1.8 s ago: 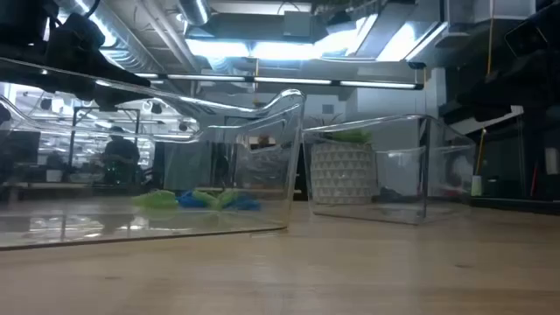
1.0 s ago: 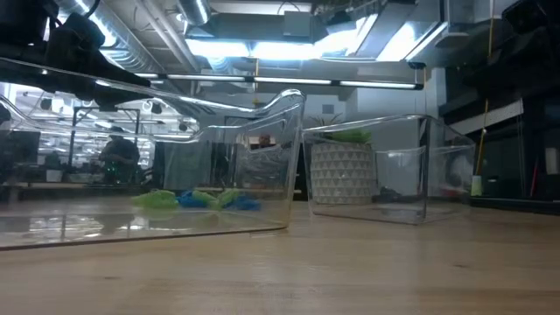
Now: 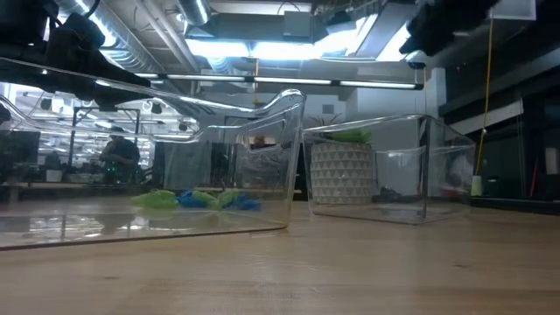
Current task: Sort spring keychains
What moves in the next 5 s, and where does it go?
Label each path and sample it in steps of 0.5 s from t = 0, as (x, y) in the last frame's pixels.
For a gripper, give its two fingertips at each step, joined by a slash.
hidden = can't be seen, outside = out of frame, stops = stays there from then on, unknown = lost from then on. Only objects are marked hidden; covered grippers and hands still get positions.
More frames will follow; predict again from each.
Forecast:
blue spring keychain: (245, 203) (245, 203) (245, 203) (245, 203) (245, 203) (245, 203) (245, 203) (248, 203) (254, 203) (269, 181) (264, 122)
robot's right gripper: (399, 44)/(395, 49) (299, 32)/(302, 37) (261, 48)/(265, 54) (254, 92)/(258, 96) (265, 138)/(268, 140) (263, 158)/(270, 160) (251, 182)/(257, 183) (248, 202)/(254, 200) (259, 207)/(261, 205) (276, 193)/(276, 193) (263, 127)/(263, 128)

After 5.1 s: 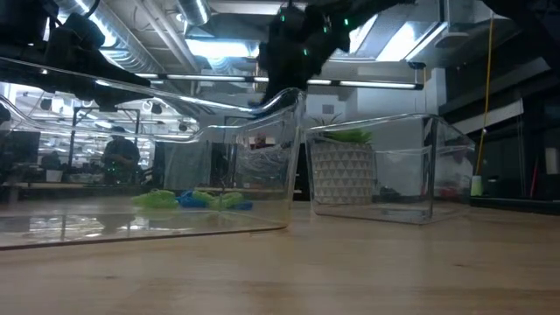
blue spring keychain: (262, 108) (278, 55) (316, 34) (345, 60) (345, 61) (346, 65) (348, 71) (354, 88) (367, 134) (379, 180) (391, 205)
robot's right gripper: (259, 110)/(259, 110) (268, 39)/(268, 39) (317, 32)/(317, 32) (348, 62)/(348, 62) (342, 61)/(342, 61) (340, 63)/(340, 63) (337, 70)/(337, 70) (348, 79)/(348, 79) (380, 97)/(380, 97) (387, 98)/(387, 101) (378, 91)/(377, 100)

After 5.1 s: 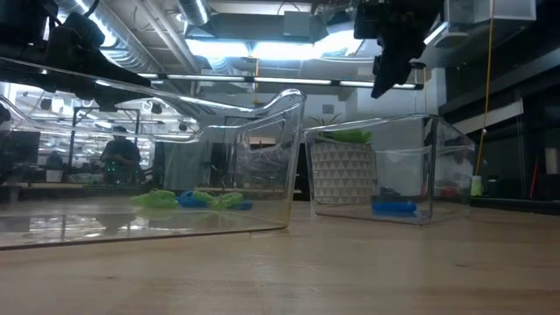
robot's left gripper: (155, 93)/(152, 87) (155, 93)/(152, 87) (157, 80)/(155, 65) (156, 77)/(151, 59) (186, 106)/(188, 99) (191, 164)/(198, 161) (186, 188)/(193, 187) (184, 189)/(192, 189) (185, 203)/(192, 203) (195, 187)/(195, 187) (191, 191)/(197, 191)
robot's right gripper: (372, 89)/(372, 97) (363, 84)/(365, 94) (354, 81)/(363, 93) (356, 75)/(364, 88) (354, 77)/(359, 88) (326, 54)/(330, 66) (322, 53)/(326, 64) (320, 52)/(324, 62) stops

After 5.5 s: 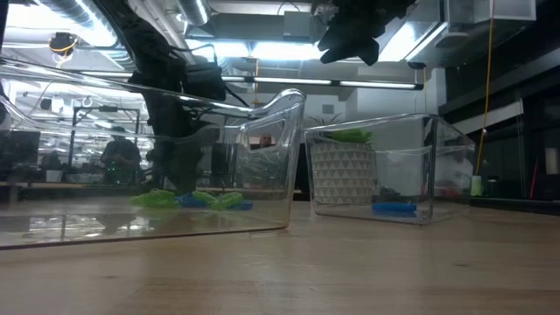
blue spring keychain: (189, 199) (189, 199) (199, 171) (226, 122) (279, 65) (288, 36) (290, 33) (291, 33) (293, 31) (316, 24) (361, 34)
robot's left gripper: (187, 196)/(191, 196) (187, 196)/(188, 196) (196, 175)/(196, 175) (240, 116)/(240, 116) (273, 58)/(273, 58) (280, 32)/(280, 32) (281, 29)/(281, 29) (281, 29)/(281, 29) (279, 38)/(280, 32) (272, 60)/(277, 48) (266, 76)/(272, 64)
robot's right gripper: (319, 51)/(323, 61) (320, 52)/(324, 62) (321, 52)/(324, 63) (308, 35)/(312, 47) (307, 35)/(312, 47) (302, 22)/(306, 37) (299, 20)/(303, 35) (293, 34)/(293, 36) (297, 32)/(297, 33) (317, 24)/(317, 24) (358, 38)/(358, 40)

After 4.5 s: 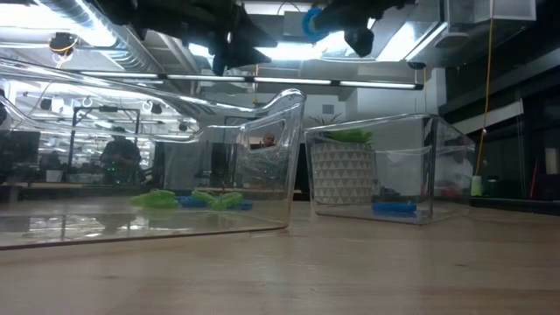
blue spring keychain: (316, 24) (361, 34) (381, 61) (396, 99) (387, 184) (385, 201) stops
robot's left gripper: (272, 60)/(277, 48) (266, 76)/(272, 64) (264, 81)/(269, 69) (263, 83)/(269, 71) (265, 80)/(269, 67) (261, 87)/(266, 74) (260, 88)/(265, 75) (251, 102)/(256, 90) (250, 102)/(255, 90) (248, 105)/(253, 93) (226, 127)/(232, 117)
robot's right gripper: (317, 24)/(317, 24) (358, 38)/(358, 40) (396, 78)/(397, 79) (393, 86)/(393, 87) (392, 85)/(394, 89) (392, 85)/(394, 89) (367, 45)/(367, 49) outside/(390, 2) outside outside/(465, 1) (443, 64)/(440, 68)

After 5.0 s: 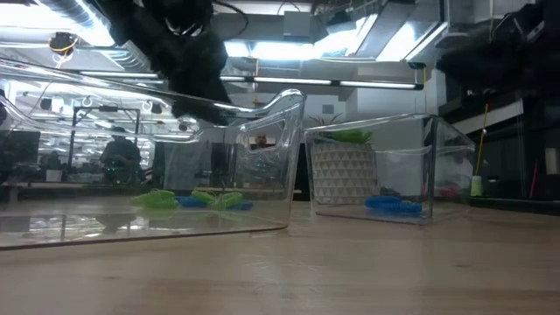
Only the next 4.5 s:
green spring keychain: (151, 199) (151, 199) (151, 199) (151, 199) (155, 198) (155, 198) (155, 198) (150, 176) (182, 118) (214, 31)
robot's left gripper: (226, 127)/(232, 117) (178, 154)/(185, 151) (145, 162)/(146, 163) (145, 173)/(134, 176) (145, 200)/(135, 204) (137, 208)/(130, 210) (135, 206)/(134, 206) (155, 166)/(155, 166) (188, 102)/(188, 102) (213, 20)/(213, 20)
robot's right gripper: (443, 64)/(440, 68) (437, 86)/(435, 90) stops

